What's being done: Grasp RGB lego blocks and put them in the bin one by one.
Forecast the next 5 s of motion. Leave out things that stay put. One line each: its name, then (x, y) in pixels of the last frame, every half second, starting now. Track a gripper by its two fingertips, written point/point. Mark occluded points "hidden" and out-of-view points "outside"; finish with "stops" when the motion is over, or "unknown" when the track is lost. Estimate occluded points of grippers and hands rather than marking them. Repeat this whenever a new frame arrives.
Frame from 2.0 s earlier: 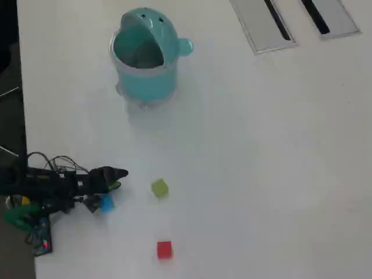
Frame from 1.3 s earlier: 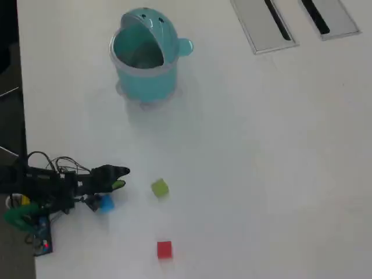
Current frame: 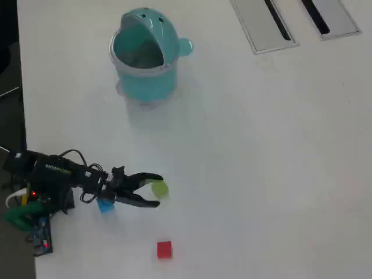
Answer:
red block: (164, 250) (164, 250) (164, 250) (164, 250) (164, 260) (179, 238) (183, 205) (160, 142) (122, 100) (107, 78) (123, 70)
gripper: (165, 184)/(162, 197) (173, 219)/(169, 231) (167, 237)/(165, 248) (171, 247)/(172, 259) (167, 256)/(167, 266) (184, 236)/(182, 244) (193, 205)/(192, 213) (169, 140)/(170, 147) (121, 94)/(126, 99) (106, 59)/(113, 62) (124, 45)/(131, 48)

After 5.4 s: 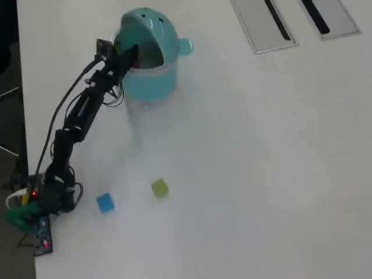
green block: (160, 188) (160, 188) (160, 188) (160, 188) (160, 188) (161, 187) (162, 187) (163, 187) (128, 127) (96, 67) (112, 44)
gripper: (124, 41)/(132, 43) (125, 53)/(134, 54) (136, 102)/(145, 108) (145, 145)/(151, 154) (144, 164)/(149, 174) (151, 174)/(156, 184) (157, 181)/(160, 191) (163, 187)/(165, 193) (159, 138)/(161, 144) (91, 63)/(98, 66) (111, 35)/(117, 38)

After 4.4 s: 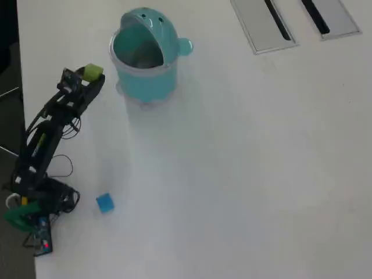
green block: (92, 73) (109, 45) (126, 41) hidden hidden hidden hidden hidden hidden hidden hidden
gripper: (95, 71)/(102, 74) (106, 41)/(113, 44) (125, 36)/(131, 39) (125, 41)/(133, 44) (112, 42)/(123, 46) (99, 41)/(110, 48) (94, 86)/(104, 92) (107, 128)/(115, 134) (106, 154)/(112, 163) (109, 182)/(114, 193) (97, 191)/(101, 202)

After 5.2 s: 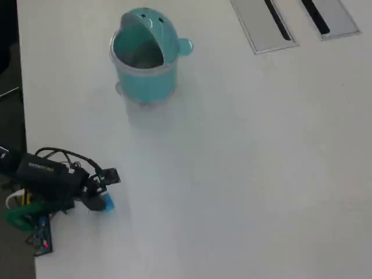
blue block: (105, 203) (105, 203) (112, 196) (110, 154) (108, 111) (112, 73) (126, 53) (136, 51) hidden (137, 66) (137, 66)
gripper: (97, 192)/(101, 203) (101, 198)/(104, 207) (109, 193)/(110, 200) (125, 172)/(126, 179) (121, 118)/(124, 125) (107, 67)/(113, 71) (122, 50)/(128, 54) (132, 51)/(139, 54) (121, 55)/(129, 58) (120, 73)/(128, 81) (124, 91)/(131, 101)

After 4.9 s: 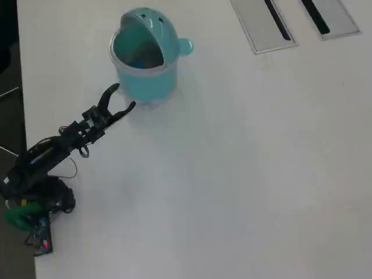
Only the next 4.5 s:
gripper: (124, 88)/(131, 97) (133, 116)/(138, 127) (133, 148)/(135, 156) (124, 152)/(126, 160) (127, 158)/(127, 165) (130, 169)/(127, 175) (129, 170)/(125, 177) stops

